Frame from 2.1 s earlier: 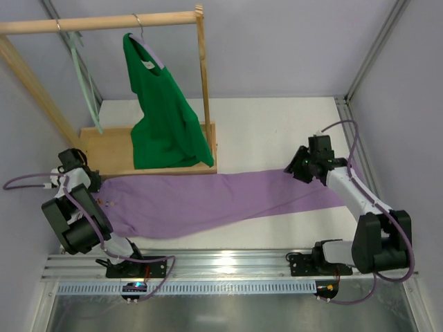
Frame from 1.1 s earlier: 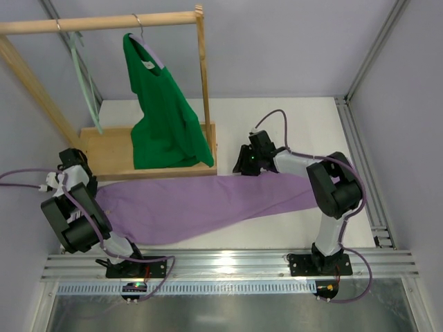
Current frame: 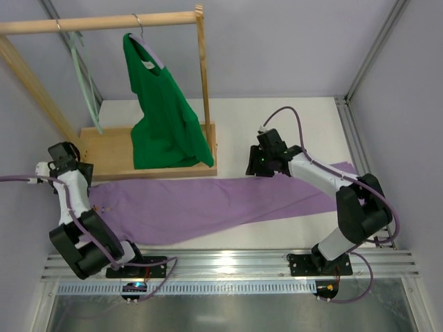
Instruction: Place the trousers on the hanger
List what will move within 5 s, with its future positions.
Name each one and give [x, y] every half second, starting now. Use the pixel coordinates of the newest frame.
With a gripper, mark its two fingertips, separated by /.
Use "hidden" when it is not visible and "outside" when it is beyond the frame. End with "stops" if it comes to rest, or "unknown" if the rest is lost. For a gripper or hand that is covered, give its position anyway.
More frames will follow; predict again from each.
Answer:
robot's left gripper: [86, 191]/[89, 175] [108, 206]/[111, 193] [103, 202]/[107, 187] [107, 194]/[112, 179] [118, 206]/[123, 190] [115, 201]/[121, 186] [112, 201]/[119, 186] [111, 200]/[117, 186] [112, 199]/[118, 185] stops
robot's right gripper: [247, 173]/[255, 174] [228, 185]/[234, 184] [229, 178]/[237, 178] [248, 189]/[256, 191] [284, 177]/[301, 188] [349, 169]/[360, 186] [350, 189]/[358, 208] [358, 195]/[358, 195] [355, 199]/[356, 201] [358, 199]/[365, 215] [353, 197]/[359, 212]

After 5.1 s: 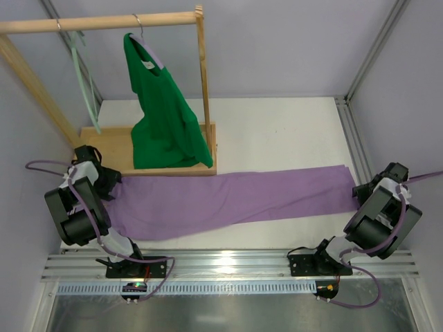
purple trousers: [208, 200] [212, 204] [208, 207] [199, 208] [197, 208] [197, 208] [197, 208] [197, 208] [197, 208] [201, 208] [202, 207]
mint green hanger: [84, 76] [84, 76] [84, 76] [84, 76] [85, 75] [86, 73] [81, 76] [79, 73] [75, 69] [76, 71] [78, 73]
robot's left gripper: [114, 197]/[120, 183] [122, 193]/[129, 178] [130, 182]/[139, 168] [142, 172]/[154, 161] [179, 188]/[194, 184] [211, 202]/[227, 203] [242, 192]/[259, 192] [256, 199]/[272, 200] [266, 201]/[279, 201] [285, 205]/[285, 205] [296, 205]/[297, 205]
robot's right gripper: [355, 198]/[359, 210] [362, 207]/[362, 207] [364, 170]/[364, 170] [277, 203]/[278, 204] [266, 196]/[277, 198] [273, 215]/[281, 216] [296, 184]/[305, 189] [321, 171]/[331, 176] [325, 176]/[336, 181] [327, 177]/[338, 183] [334, 176]/[345, 182]

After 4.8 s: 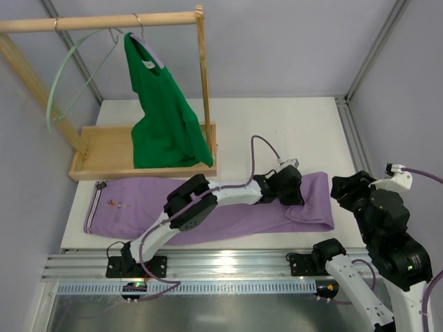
purple trousers: [204, 208] [198, 205] [186, 207] [178, 209] [174, 209] [169, 209] [168, 209] [169, 210] [209, 208] [241, 206] [234, 205]
green t-shirt on lilac hanger: [165, 118] [164, 118] [154, 111] [151, 103] [145, 106] [138, 106] [138, 107] [143, 106] [145, 106] stops
robot's left gripper: [303, 205]/[303, 205] [264, 190]/[264, 190] [193, 191]/[193, 191] [169, 203]/[170, 203] [163, 208]/[163, 208] [145, 195]/[145, 194] [137, 202]/[137, 202] [148, 203]/[148, 203] [186, 206]/[186, 206] [216, 204]/[216, 204] [205, 197]/[205, 197]
robot's right gripper: [335, 177]/[346, 183] [316, 173]/[329, 179] [278, 186]/[295, 192] [263, 198]/[279, 203] [254, 201]/[267, 206] [252, 201]/[266, 205] [238, 206]/[252, 209] [247, 207]/[247, 207] [294, 196]/[294, 196] [308, 190]/[318, 198] [299, 180]/[313, 189]

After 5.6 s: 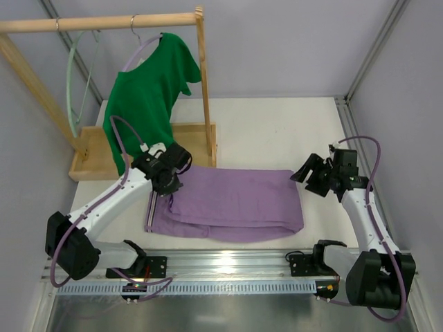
purple trousers: [227, 203] [222, 205] [218, 206] [218, 206] [216, 206] [205, 206] stops
green t-shirt on lilac hanger: [147, 105] [146, 105] [145, 105] [144, 105] [145, 105] [144, 106] [143, 106] [151, 112] [164, 120] [166, 118] [161, 121]
robot's left gripper: [171, 190]/[171, 190] [158, 201]/[158, 201] [140, 203]/[156, 196] [145, 209]/[159, 203] [157, 206]/[158, 206] [140, 203]/[141, 202] [133, 212]/[143, 206] [160, 191]/[175, 186] [240, 210]/[254, 215] [260, 222]/[271, 227] [268, 236]/[273, 238]
robot's right gripper: [292, 177]/[305, 186] [290, 180]/[303, 189] [287, 184]/[300, 193] [283, 187]/[295, 196] [282, 189]/[295, 197] [280, 189]/[293, 197] [268, 193]/[278, 198] [271, 202]/[279, 206] [267, 177]/[276, 181] [260, 179]/[264, 180] [261, 177]/[261, 177]

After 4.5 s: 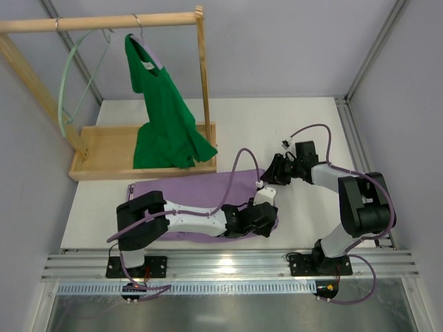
purple trousers: [203, 207] [204, 205] [223, 203] [232, 203] [241, 202] [250, 201] stops
mint green hanger: [80, 75] [80, 76] [82, 76] [84, 75] [86, 73] [89, 71] [85, 72] [86, 69] [86, 70] stops
green t-shirt on lilac hanger: [167, 118] [161, 121] [161, 121] [159, 117] [157, 113] [154, 109] [131, 112] [141, 105] [151, 106] [154, 110] [152, 110]
robot's left gripper: [260, 221]/[272, 226] [268, 235]/[273, 238] [271, 232]/[284, 238] [217, 195]/[232, 194] [188, 208]/[197, 205] [180, 214]/[192, 210] [182, 167]/[197, 162] [187, 195]/[201, 191] [164, 132]/[181, 126] [95, 100]/[117, 86] [76, 103]/[95, 86]
robot's right gripper: [260, 179]/[264, 181] [261, 177]/[261, 177] [280, 174]/[280, 174] [307, 169]/[310, 171] [293, 174]/[302, 179] [294, 189]/[302, 195] [276, 175]/[287, 178] [277, 173]/[287, 176] [276, 175]/[287, 179] stops

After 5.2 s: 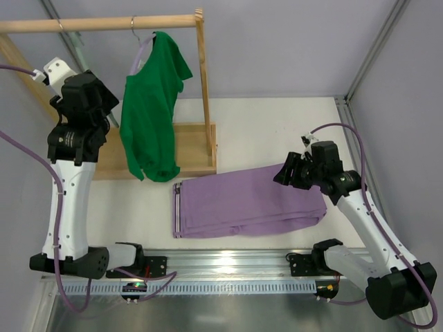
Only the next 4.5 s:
mint green hanger: [88, 73] [85, 74] [83, 75] [79, 78] [75, 85] [77, 86] [80, 85] [97, 74] [125, 43] [203, 21]
robot's left gripper: [85, 108]/[104, 93] [97, 100]/[100, 97] [93, 92]/[95, 91] [91, 97]/[93, 96] [86, 108]/[89, 107] [84, 122]/[86, 121] [93, 117]/[95, 116] [99, 114]/[101, 113] [105, 97]/[105, 97] [175, 29]/[175, 29]
robot's right gripper: [275, 179]/[286, 181] [274, 178]/[285, 181] [274, 178]/[285, 181] [274, 178]/[285, 181] [274, 178]/[285, 180] [275, 181]/[286, 183] [280, 185]/[292, 187] [285, 184]/[296, 186] [291, 178]/[303, 180] [291, 164]/[303, 167]

